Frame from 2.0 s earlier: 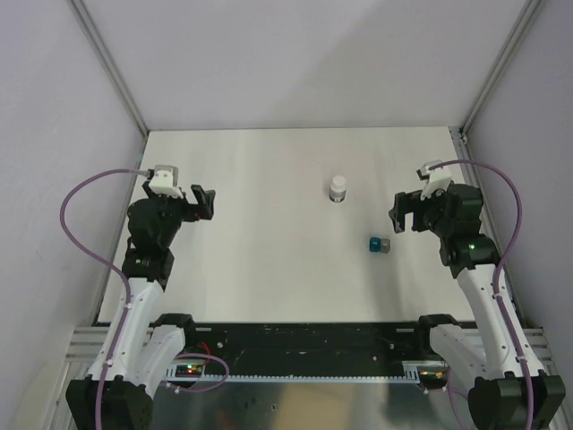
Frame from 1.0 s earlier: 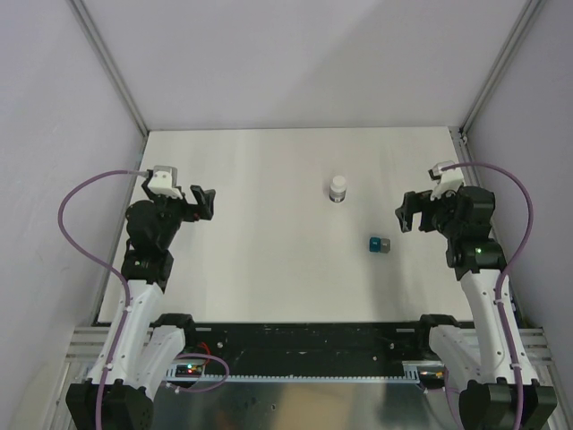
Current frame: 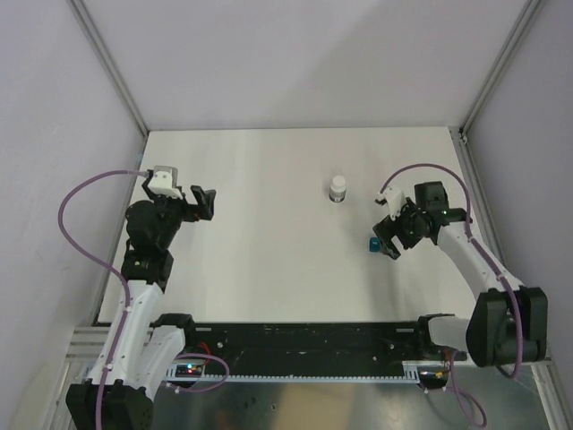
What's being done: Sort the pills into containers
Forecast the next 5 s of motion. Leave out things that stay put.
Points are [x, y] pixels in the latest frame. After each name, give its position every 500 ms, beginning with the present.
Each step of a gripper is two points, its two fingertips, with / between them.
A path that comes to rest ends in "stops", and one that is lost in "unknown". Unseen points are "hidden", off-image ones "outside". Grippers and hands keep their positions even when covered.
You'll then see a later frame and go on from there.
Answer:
teal and grey pill box: [380, 245] [380, 245] [380, 245] [355, 250] [324, 249] [297, 211] [290, 211] [291, 210] hidden hidden [294, 204]
robot's left gripper: [182, 187]/[213, 190] [183, 188]/[214, 191] [184, 188]/[214, 191] [185, 188]/[215, 191] [203, 191]/[230, 198] [259, 184]/[276, 193] [281, 200]/[293, 204] [290, 204]/[294, 205] [292, 204]/[295, 205] [294, 206]/[296, 207] [289, 200]/[291, 200]
robot's right gripper: [383, 251]/[403, 232] [383, 258]/[394, 237] [379, 255]/[385, 240] [360, 259]/[365, 249] [327, 256]/[332, 245] [297, 212]/[302, 199] [294, 216]/[299, 203] [295, 216]/[300, 203] [295, 218]/[303, 200] [294, 222]/[306, 194] [305, 213]/[317, 189]

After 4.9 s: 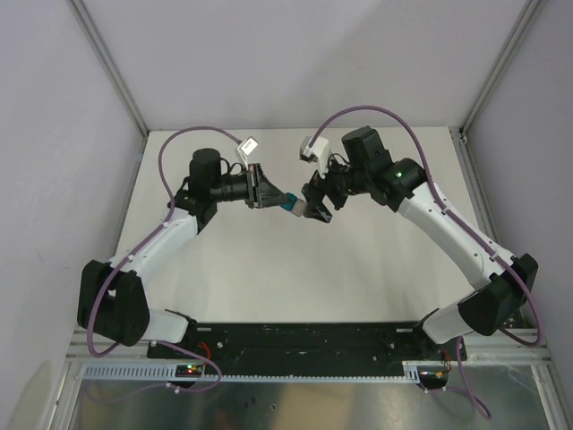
teal and grey pill box: [294, 204] [293, 204] [293, 204] hidden hidden [287, 193] [288, 194] [291, 197] [294, 201] [294, 203] [294, 205]
robot's left gripper: [289, 200]/[291, 200] [290, 199]/[292, 199] [291, 199]/[293, 198] [291, 197]/[293, 197] [289, 194]/[292, 193] [283, 189]/[286, 188] [283, 190]/[285, 189] [289, 196]/[291, 195] stops
robot's right gripper: [304, 214]/[317, 190] [299, 217]/[310, 195] [293, 217]/[300, 200] [293, 211]/[300, 197] [295, 207]/[301, 193] [295, 217]/[304, 196] [309, 197]/[321, 178] [305, 195]/[316, 179] [303, 201]/[315, 185] [296, 216]/[306, 199] [304, 208]/[316, 190]

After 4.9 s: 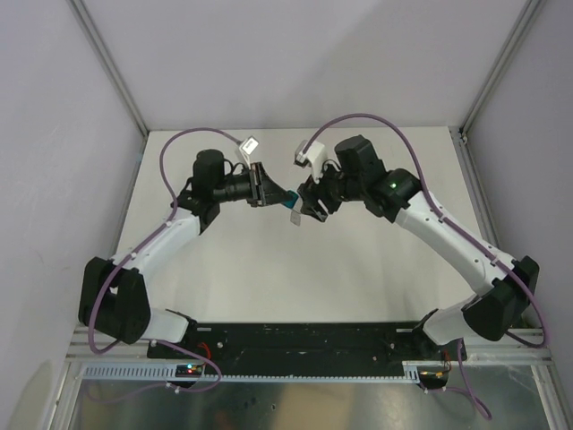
teal and grey pill box: [295, 203] [294, 221] [294, 235] [295, 240] [294, 241] [294, 241] [293, 241] [290, 243] stops
robot's left gripper: [290, 197]/[293, 197] [291, 216]/[294, 216] [292, 234]/[295, 233] [291, 236]/[297, 235] [287, 231]/[300, 232] [261, 211]/[279, 221] [227, 223]/[249, 237] [217, 231]/[240, 248] [215, 232]/[238, 250] [219, 233]/[242, 249] [222, 227]/[244, 243]
robot's right gripper: [302, 210]/[313, 192] [319, 205]/[332, 188] [330, 217]/[342, 202] [331, 222]/[343, 208] [330, 223]/[342, 209] [315, 238]/[325, 224] [303, 257]/[310, 241] [284, 244]/[291, 228] [277, 237]/[286, 223] [302, 200]/[316, 187] [332, 172]/[354, 161]

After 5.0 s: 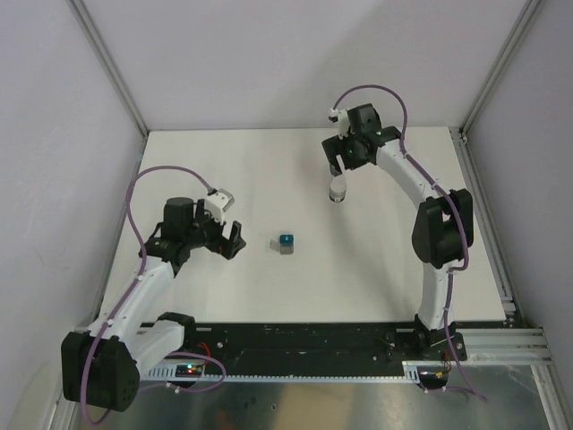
white pill bottle: [338, 190] [338, 190] [338, 190] [323, 186] [310, 194] [310, 195] [310, 194] [306, 198] stops
white bottle cap: [338, 182] [338, 182] [338, 182] [326, 178] [317, 185] hidden hidden [313, 189] stops
robot's left gripper: [222, 227]/[245, 243] [223, 228]/[245, 243] [223, 225]/[246, 241] [249, 197]/[270, 216] [288, 184]/[305, 211] [303, 185]/[319, 212] [308, 190]/[317, 203] [302, 196]/[311, 211] [297, 194]/[307, 209] stops
robot's right gripper: [332, 173]/[355, 162] [329, 187]/[351, 178] [332, 191]/[345, 186] [320, 186]/[332, 180] [303, 192]/[311, 186] [308, 191]/[314, 187] [308, 189]/[314, 185] [315, 187]/[325, 178] [316, 190]/[327, 181] [310, 192]/[319, 185] [310, 190]/[316, 186]

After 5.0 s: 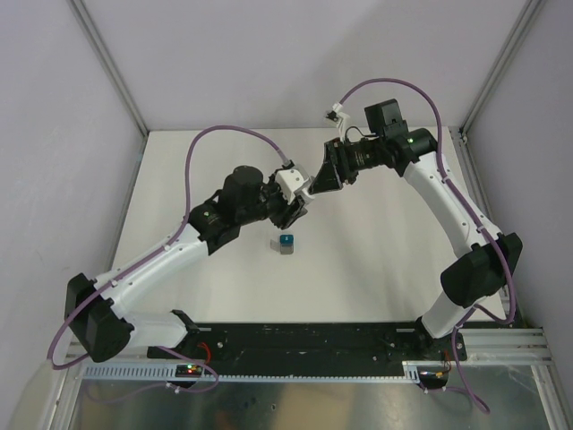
white pill bottle: [303, 196] [303, 203] [305, 220] [301, 210] [297, 199] [297, 195] [298, 196] [301, 205] [304, 213] [304, 211] [301, 201]
white bottle cap: [311, 186] [312, 193] [315, 210] [309, 199] [304, 189] [304, 185] [305, 186] [308, 195] [313, 202] [314, 199] [309, 190]
robot's left gripper: [296, 196]/[307, 211] [299, 201]/[309, 216] [312, 232]/[314, 247] [303, 219]/[309, 234] [290, 203]/[301, 217] [286, 196]/[299, 210] [287, 196]/[299, 210] [291, 202]/[302, 217] [311, 231]/[312, 247] [300, 208]/[308, 223] [292, 199]/[303, 214]
robot's right gripper: [310, 190]/[316, 186] [312, 195]/[316, 190] [317, 224]/[317, 211] [316, 230]/[318, 203] [313, 183]/[325, 169] [304, 180]/[314, 172] [300, 185]/[306, 180] [305, 192]/[307, 186] [317, 227]/[315, 206] [317, 210]/[323, 183] [306, 185]/[318, 173]

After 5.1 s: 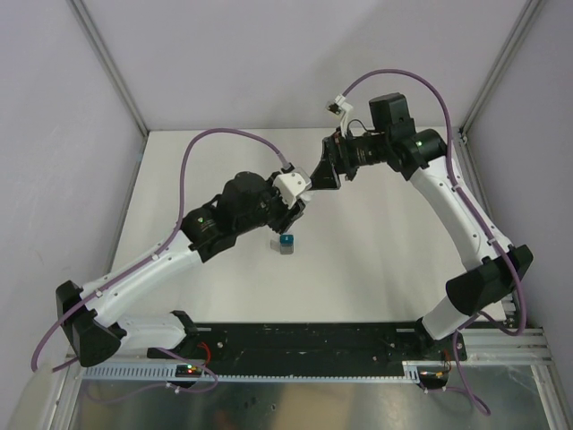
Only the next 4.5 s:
white pill bottle: [300, 198] [300, 199] [305, 224] [305, 222] [303, 219] [298, 211] [290, 206] stops
white bottle cap: [308, 187] [308, 188] [317, 214] [321, 207] [328, 201] [340, 196] hidden [369, 216] stops
robot's left gripper: [291, 197]/[302, 212] [290, 198]/[302, 213] [307, 227]/[309, 243] [304, 230]/[307, 245] [302, 225]/[306, 240] [293, 215]/[300, 230] [284, 209]/[292, 225] stops
robot's right gripper: [306, 186]/[316, 175] [306, 188]/[310, 183] [319, 218]/[319, 204] [319, 220]/[319, 204] [326, 210]/[326, 197] [337, 201]/[341, 191] [355, 211]/[363, 206] [366, 223]/[375, 218] [365, 223]/[380, 217] [356, 204]/[375, 194]

